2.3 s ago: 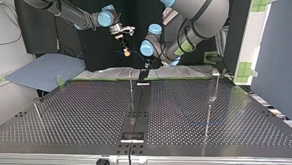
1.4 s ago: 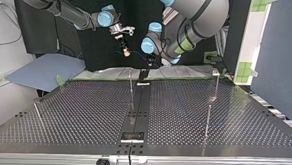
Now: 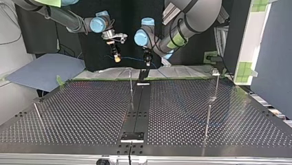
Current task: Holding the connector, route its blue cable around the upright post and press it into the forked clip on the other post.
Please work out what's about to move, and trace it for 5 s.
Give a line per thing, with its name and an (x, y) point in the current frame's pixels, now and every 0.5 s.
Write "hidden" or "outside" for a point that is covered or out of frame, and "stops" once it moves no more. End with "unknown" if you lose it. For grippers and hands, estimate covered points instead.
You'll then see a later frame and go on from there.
robot's left gripper: (148, 65) (147, 66) (146, 67) (145, 68) (145, 70) (144, 72) (144, 72) (145, 74) (144, 77) stops
robot's right gripper: (118, 59) (115, 61) (114, 64) (111, 65) (109, 67) (108, 68) (105, 68) (105, 69) (104, 70) stops

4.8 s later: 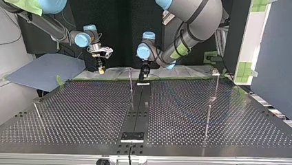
robot's left gripper: (145, 76) (145, 76) (143, 75) (143, 74) (143, 74) (144, 75) (144, 79) (144, 80) (145, 83) stops
robot's right gripper: (102, 71) (102, 71) (103, 71) (103, 71) (104, 70) (103, 71) (102, 72) (102, 72) (100, 76) stops

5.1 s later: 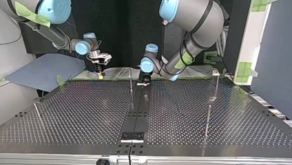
robot's left gripper: (145, 85) (147, 82) (145, 79) (137, 73) (133, 56) (136, 49) (144, 47) (146, 48) (143, 48) (133, 53) (134, 59)

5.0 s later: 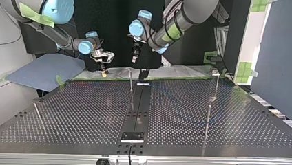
robot's left gripper: (134, 59) (135, 61) (135, 61) (135, 61) (136, 61) (135, 58) (136, 55) (136, 55) (138, 55) (141, 54) (143, 53)
robot's right gripper: (105, 74) (105, 74) (105, 74) (105, 74) (105, 74) (105, 73) (104, 75) (104, 74) (108, 67) (110, 62) (110, 63)

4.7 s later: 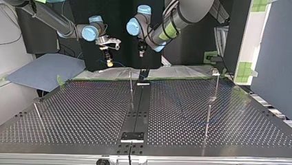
robot's left gripper: (142, 53) (143, 53) (143, 53) (141, 55) (141, 59) (146, 60) (146, 63) (148, 65) (148, 65) (144, 65) (143, 64)
robot's right gripper: (110, 63) (111, 63) (112, 59) (114, 57) (117, 56) (118, 56) (119, 56) (121, 54) (122, 54) (121, 54) (117, 58)

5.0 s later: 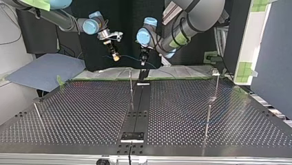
thin blue cable: (180, 93) (179, 91) (177, 90) (174, 89) (173, 89) (173, 89) (172, 90) (171, 91) (169, 92) (167, 92) (165, 92)
robot's left gripper: (143, 64) (143, 63) (142, 66) (142, 67) (142, 69) (143, 70) (141, 74) (140, 79) (141, 82) (144, 84) (145, 85)
robot's right gripper: (117, 58) (113, 60) (107, 64) (104, 66) (103, 66) (103, 67) (103, 68) (100, 69) (96, 70) (92, 72) (88, 76)

